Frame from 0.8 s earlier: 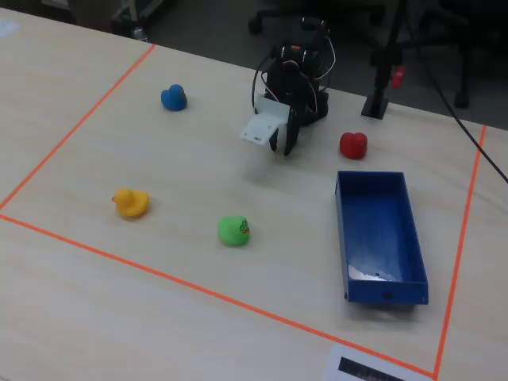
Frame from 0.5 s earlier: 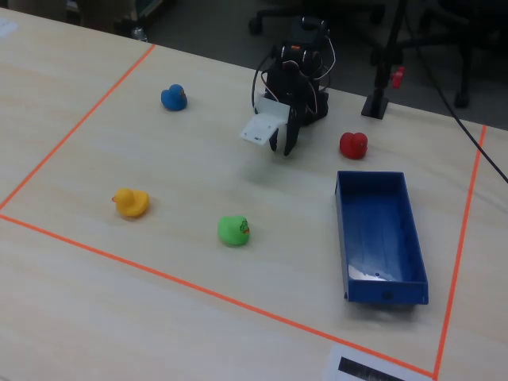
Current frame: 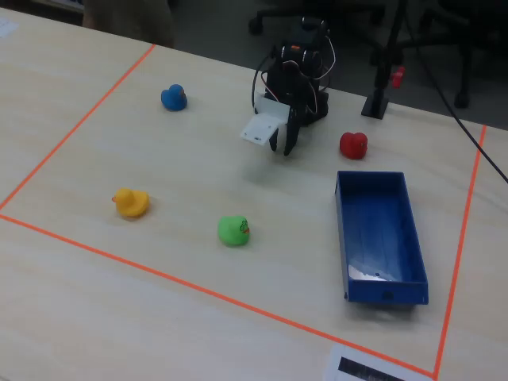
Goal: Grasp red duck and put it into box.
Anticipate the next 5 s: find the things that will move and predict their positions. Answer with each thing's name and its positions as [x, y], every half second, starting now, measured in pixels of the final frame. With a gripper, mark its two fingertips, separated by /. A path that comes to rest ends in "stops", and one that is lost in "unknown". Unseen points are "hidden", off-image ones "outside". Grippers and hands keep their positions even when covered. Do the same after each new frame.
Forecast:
gripper: [276, 154]/[282, 156] [276, 154]/[282, 156] [276, 154]/[282, 156] [276, 154]/[282, 156] [276, 154]/[282, 156] [281, 154]/[281, 154] [281, 112]/[293, 114] [336, 116]/[356, 117] [344, 130]/[369, 132] [347, 135]/[371, 138] [346, 141]/[371, 144]

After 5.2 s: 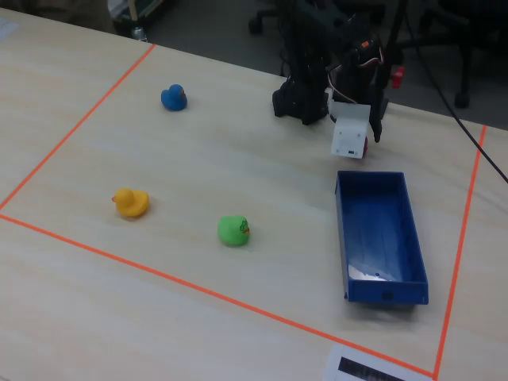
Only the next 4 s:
red rubber duck: [354, 145] hidden [365, 148] [379, 191] [386, 225] [386, 239] stops
gripper: [347, 142]/[372, 145] [346, 143]/[350, 144] [365, 143]/[368, 142] [377, 195]/[380, 194] [379, 203]/[416, 208] [296, 129]/[296, 129] [281, 151]/[281, 151] [272, 151]/[272, 151] [271, 150]/[271, 150]

